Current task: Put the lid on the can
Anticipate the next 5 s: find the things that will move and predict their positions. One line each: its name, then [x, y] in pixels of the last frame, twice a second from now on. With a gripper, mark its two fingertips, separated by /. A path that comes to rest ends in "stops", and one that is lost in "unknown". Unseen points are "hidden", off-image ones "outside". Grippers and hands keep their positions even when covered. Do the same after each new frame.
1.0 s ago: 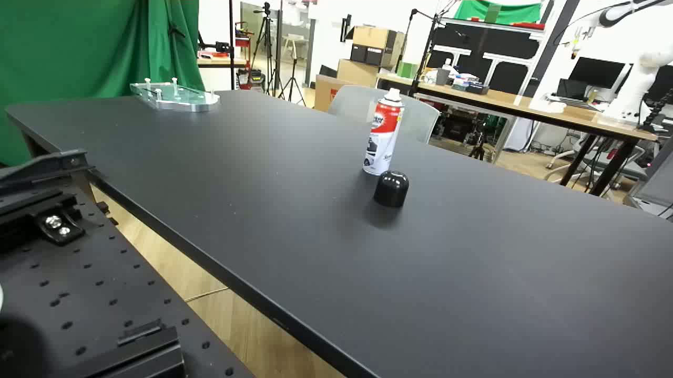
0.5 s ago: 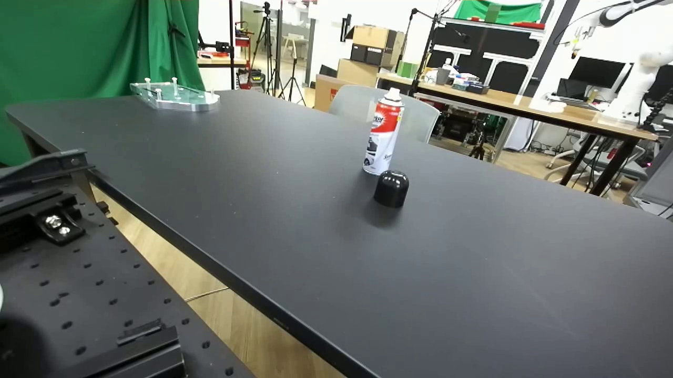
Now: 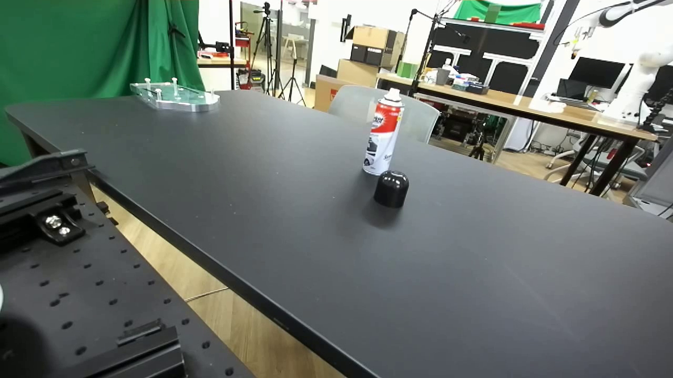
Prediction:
black plastic lid: [391, 189] [391, 189] [391, 189] [391, 189] [391, 189] [391, 189] [391, 189] [390, 188] [390, 187] [400, 167] [414, 120]
gripper: outside outside [398, 80]/[334, 66] [408, 137]/[346, 122] [428, 149]/[369, 140] [422, 152]/[364, 143] [421, 164]/[366, 158] [415, 178]/[365, 170] [406, 186]/[375, 179] [416, 170]/[386, 164] [440, 106]/[407, 101]

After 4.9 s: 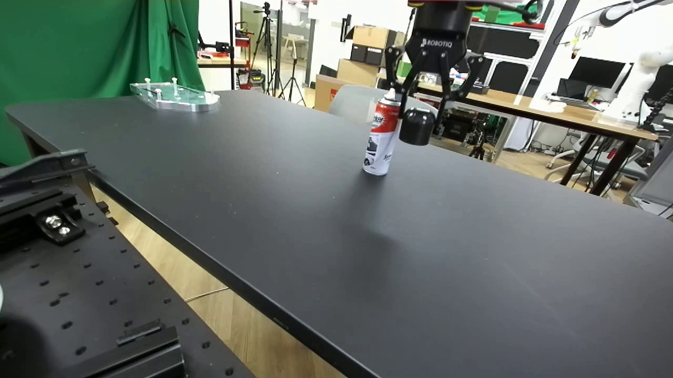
black plastic lid: [416, 127] [409, 100] [402, 72] [398, 77] [397, 85] [396, 88] stops
gripper: [435, 124]/[403, 119] [437, 70]/[405, 66] [418, 60]/[389, 56] [414, 76]/[386, 71] [412, 85]/[384, 80] [412, 87]/[385, 82] [412, 88]/[384, 83] [411, 88]/[384, 83] [411, 88]/[383, 83] [409, 89]/[377, 83] [414, 90]/[369, 81]

